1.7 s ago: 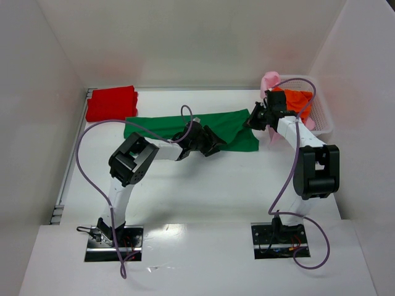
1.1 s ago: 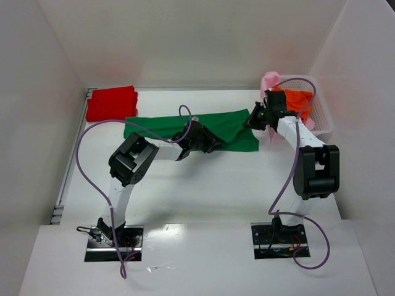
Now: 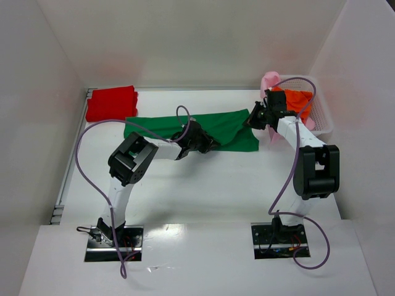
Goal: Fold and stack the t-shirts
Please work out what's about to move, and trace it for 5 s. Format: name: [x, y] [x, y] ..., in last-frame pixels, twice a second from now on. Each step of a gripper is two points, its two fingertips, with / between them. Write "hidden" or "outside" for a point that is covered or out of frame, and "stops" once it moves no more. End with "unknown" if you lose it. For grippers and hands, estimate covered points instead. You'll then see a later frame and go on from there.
robot's left gripper: [219, 144]/[219, 144] [210, 129]/[210, 129] [215, 139]/[222, 131] [218, 144]/[222, 139] [216, 143]/[220, 140] [217, 141]/[217, 141] [207, 122]/[207, 122] [208, 114]/[209, 112] [199, 121]/[203, 113] [206, 109]/[206, 109] [201, 120]/[210, 116]
robot's right gripper: [243, 124]/[243, 124] [243, 120]/[243, 120] [242, 121]/[242, 121] [242, 121]/[242, 121] [242, 121]/[242, 121] [243, 121]/[243, 121] [244, 119]/[244, 119] [241, 119]/[241, 119] [237, 110]/[242, 113] [241, 107]/[243, 108] [243, 124]/[246, 126]

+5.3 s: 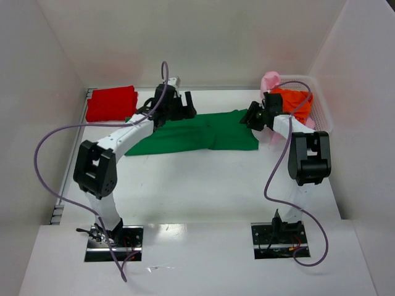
green t-shirt: [192, 133] [192, 133] [192, 133] [192, 133] [194, 133] [202, 148] [204, 155] [206, 163] [205, 164] [201, 159] [201, 159]
robot's left gripper: [177, 114]/[195, 112] [147, 110]/[163, 120] [140, 126]/[153, 137] [141, 130]/[152, 142] [148, 132]/[159, 145] [173, 161]/[183, 175] [185, 186]/[198, 196] [187, 187]/[200, 196] [187, 187]/[200, 196] [191, 187]/[204, 195] [193, 187]/[207, 193]
robot's right gripper: [240, 122]/[247, 126] [240, 105]/[256, 111] [242, 110]/[258, 117] [242, 112]/[258, 119] [243, 111]/[259, 119] [242, 112]/[258, 119] [225, 130]/[242, 135] [224, 129]/[241, 135] [215, 126]/[231, 130] [193, 113]/[209, 116] [189, 109]/[205, 113]

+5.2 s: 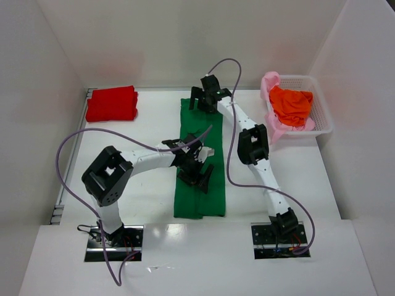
green t-shirt: [201, 158] [201, 158] [201, 158] [201, 158] [201, 158] [201, 158] [201, 158] [201, 158] [201, 158] [201, 152] [202, 140]
robot's left gripper: [192, 185]/[206, 192] [183, 150]/[200, 159] [167, 188]/[185, 190] [167, 194]/[183, 193] [167, 202]/[185, 201] [167, 207]/[185, 206] [170, 210]/[186, 208] [173, 213]/[184, 211] [178, 213]/[179, 213] [184, 198]/[184, 198] [189, 168]/[189, 168]
robot's right gripper: [190, 109]/[207, 112] [205, 82]/[225, 85] [228, 156]/[246, 161] [225, 186]/[239, 195] [215, 204]/[230, 210] [219, 206]/[227, 209] [220, 208]/[224, 209] [221, 208]/[222, 209] [221, 208]/[221, 208] [212, 191]/[212, 191] [221, 164]/[221, 164]

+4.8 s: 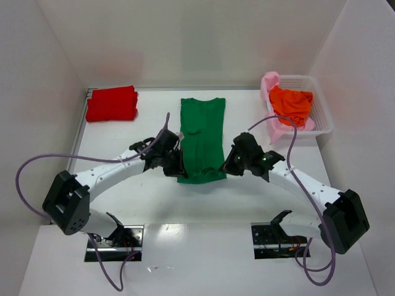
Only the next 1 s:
robot's left gripper: [187, 177]/[187, 177] [187, 156]/[187, 156] [185, 152]/[185, 152]
robot's right gripper: [220, 169]/[220, 169] [218, 156]/[218, 156] [219, 147]/[219, 147]

